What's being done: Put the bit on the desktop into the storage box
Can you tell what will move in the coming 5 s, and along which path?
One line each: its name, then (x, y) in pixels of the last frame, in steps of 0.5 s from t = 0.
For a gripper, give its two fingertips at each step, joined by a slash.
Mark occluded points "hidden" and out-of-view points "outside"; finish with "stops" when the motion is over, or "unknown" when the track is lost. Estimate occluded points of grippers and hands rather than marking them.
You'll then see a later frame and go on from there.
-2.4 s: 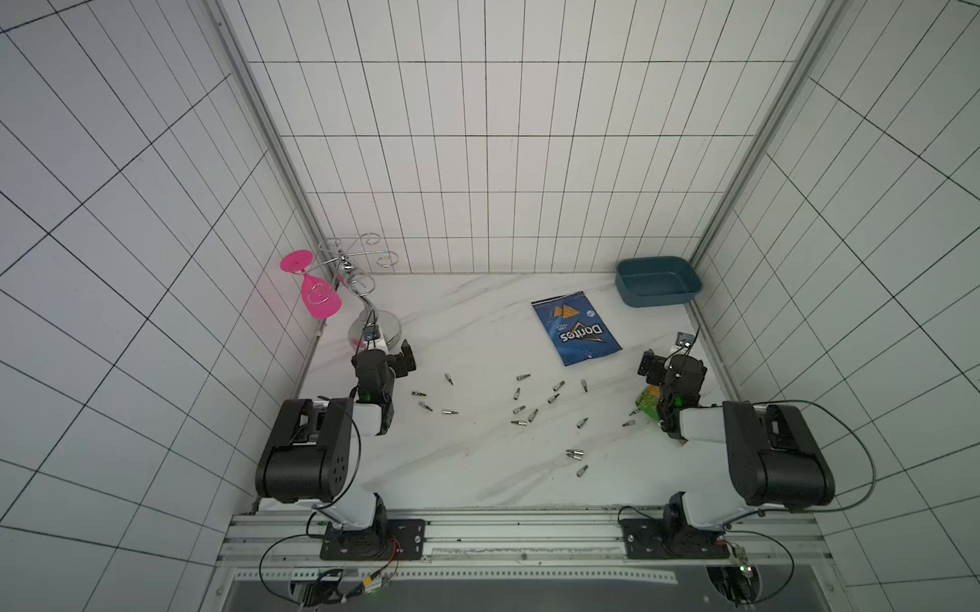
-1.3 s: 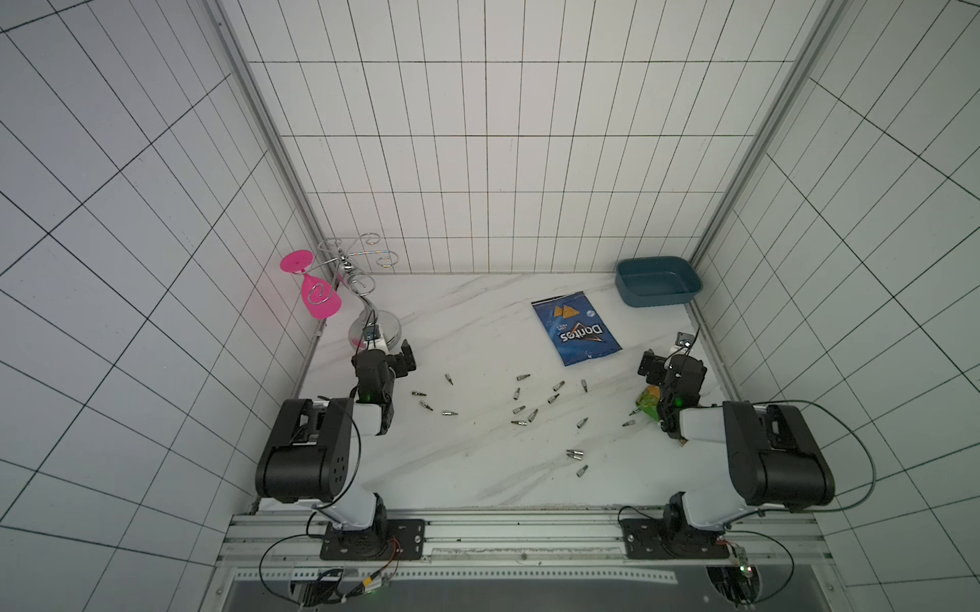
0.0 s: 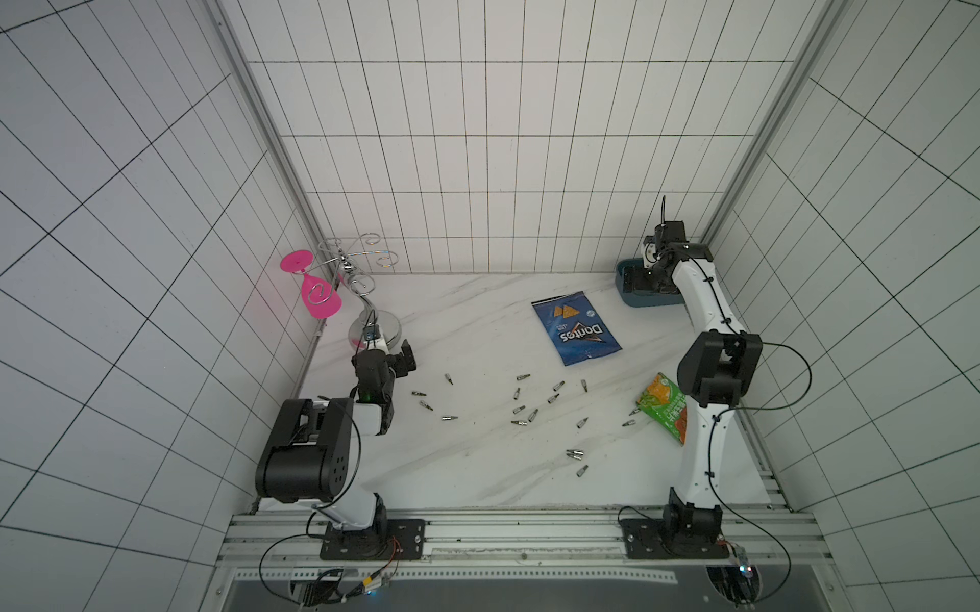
teal storage box: (658, 282) (658, 282) (658, 282) (658, 282) (658, 282) (662, 285) (665, 286) (655, 275) (617, 263) (564, 279) (522, 314)
robot's right gripper: (624, 287)/(657, 289) (613, 293)/(641, 294) (611, 292)/(637, 292) (613, 289)/(636, 288) (619, 292)/(633, 291) (621, 293)/(630, 291) (625, 292)/(627, 291) (613, 292)/(615, 292) (582, 268)/(585, 266) (519, 299)/(521, 297) (482, 342)/(484, 340)

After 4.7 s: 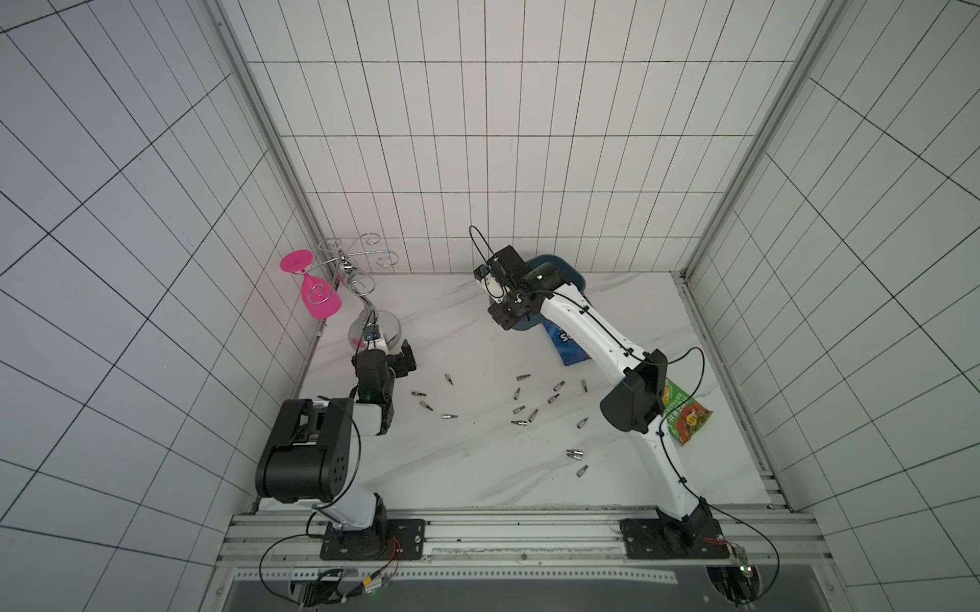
teal storage box: (544, 292) (508, 329) (501, 339) stops
robot's left gripper: (370, 350)/(404, 343) (370, 350)/(404, 343) (370, 350)/(404, 343) (370, 350)/(404, 343) (370, 350)/(404, 343) (370, 350)/(404, 343) (366, 336)/(401, 329) (365, 324)/(400, 311) (381, 359)/(417, 346) (394, 385)/(426, 372) (398, 393)/(424, 380)
robot's right gripper: (503, 313)/(505, 312) (481, 357)/(482, 355) (485, 375)/(486, 373) (482, 378)/(485, 371) (483, 373)/(494, 354) (544, 324)/(576, 309) (577, 346)/(613, 340) (588, 356)/(626, 353) (593, 360)/(632, 359) (594, 373)/(633, 372) (594, 376)/(632, 377)

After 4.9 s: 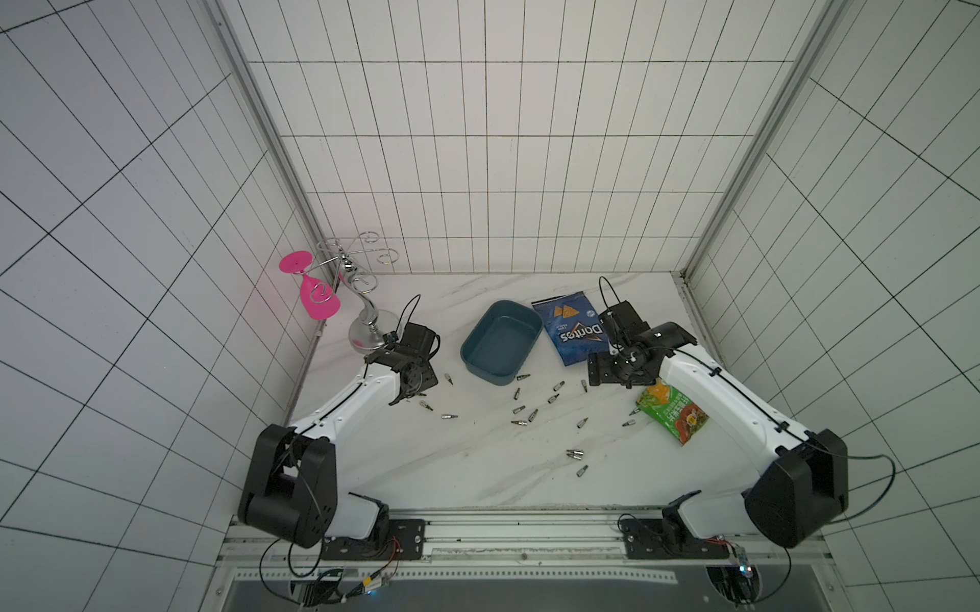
small silver bit: (418, 393) hidden hidden hidden hidden hidden hidden (423, 397) (426, 394) (430, 375) (453, 352)
robot's left gripper: (397, 391)/(424, 379) (401, 395)/(419, 385) (403, 396)/(420, 387) (405, 396)/(420, 387) (408, 399)/(421, 391) (410, 397)/(420, 392) (413, 395)/(420, 392) (417, 393)/(421, 391) (419, 391)/(422, 389) (422, 366)/(426, 365) (450, 334)/(454, 333)

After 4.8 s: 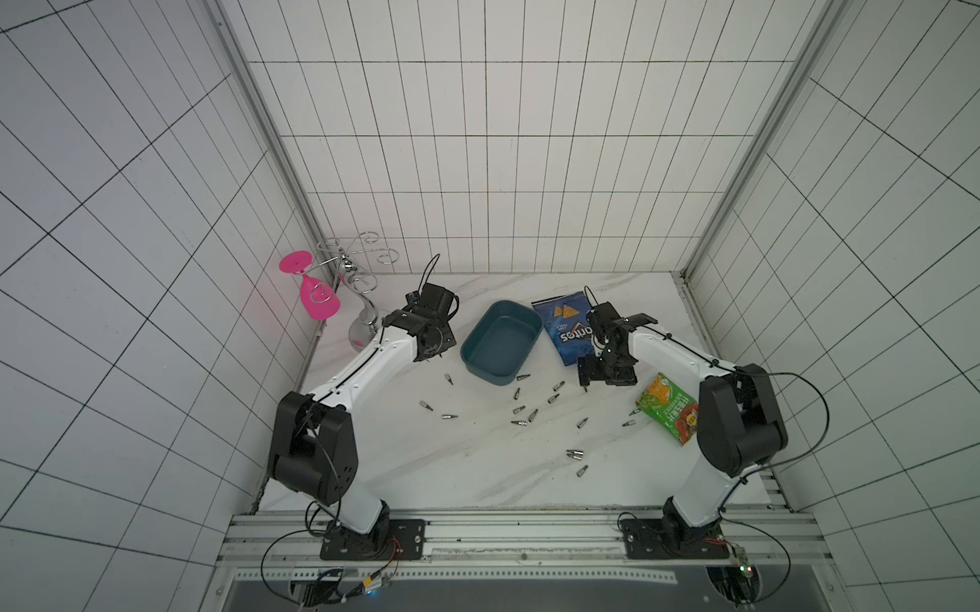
small silver bit: (441, 355) (477, 347) (496, 345) (500, 350) (501, 352) (500, 353) (494, 355) (488, 359) (484, 366) hidden hidden
small silver bit: (583, 386) (583, 386) (583, 386) (583, 386) (583, 386) (583, 386) (583, 386) (580, 380) (566, 363) hidden hidden
robot's left gripper: (433, 345)/(437, 343) (478, 333)/(481, 332) (495, 337)/(498, 336) (499, 346)/(503, 345) (500, 347)/(503, 347) (495, 349)/(507, 347) (490, 334)/(509, 331) (451, 330)/(472, 325) (414, 379)/(435, 372) (409, 398)/(429, 390) (411, 403)/(429, 394)
robot's right gripper: (584, 384)/(616, 384) (578, 378)/(609, 377) (574, 380)/(604, 378) (573, 384)/(601, 381) (575, 386)/(597, 383) (577, 387)/(590, 385) (580, 386)/(586, 386) (580, 386)/(584, 386) (562, 359)/(565, 358) (532, 333)/(535, 331) (520, 334)/(523, 332)

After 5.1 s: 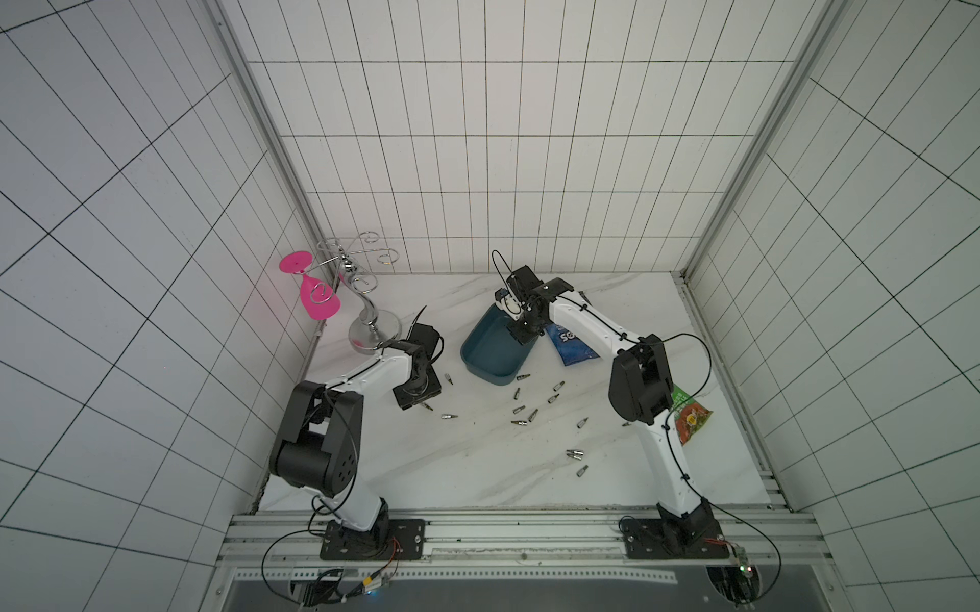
small silver bit: (426, 405) (426, 405) (426, 405) (426, 405) (427, 406) (427, 404) (436, 388) (462, 348) (482, 343) (494, 348) (493, 349)
robot's left gripper: (411, 403)/(429, 395) (412, 403)/(430, 394) (416, 404)/(432, 396) (417, 406)/(432, 398) (420, 408)/(429, 403) (425, 407)/(429, 405) (431, 384)/(435, 382) (469, 337)/(473, 335) (496, 335)/(499, 334) (500, 348)/(504, 347) (495, 349)/(499, 349)
robot's right gripper: (518, 337)/(521, 335) (510, 335)/(512, 333) (509, 343)/(511, 341) (508, 342)/(510, 340) (505, 344)/(511, 337) (504, 343)/(516, 329) (519, 301)/(538, 284) (580, 334)/(606, 324) (615, 360)/(646, 361) (623, 393)/(654, 401) (618, 407)/(639, 416)

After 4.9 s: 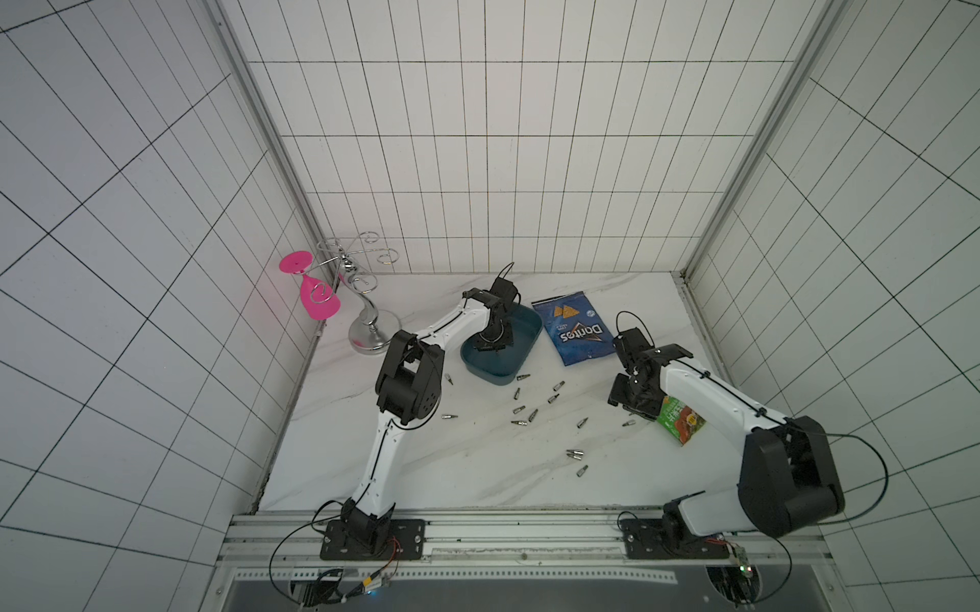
small silver bit: (634, 412) (634, 412) (634, 412) (634, 412) (627, 395) (620, 378) (568, 328) hidden hidden hidden hidden
robot's left gripper: (496, 348)/(500, 348) (495, 350)/(498, 349) (492, 348)/(501, 347) (488, 341)/(501, 340) (468, 341)/(484, 339) (428, 355)/(450, 350) (432, 367)/(453, 362) (435, 373)/(455, 366) (438, 378)/(455, 372) (439, 380)/(452, 376) (440, 382)/(449, 379)
robot's right gripper: (617, 404)/(641, 413) (619, 407)/(639, 416) (623, 408)/(643, 416) (628, 409)/(642, 415) (628, 407)/(634, 410) (624, 395)/(629, 396) (558, 312)/(563, 312) (525, 317)/(529, 316) (518, 330)/(521, 329) (507, 326)/(510, 325) (504, 329)/(507, 328)

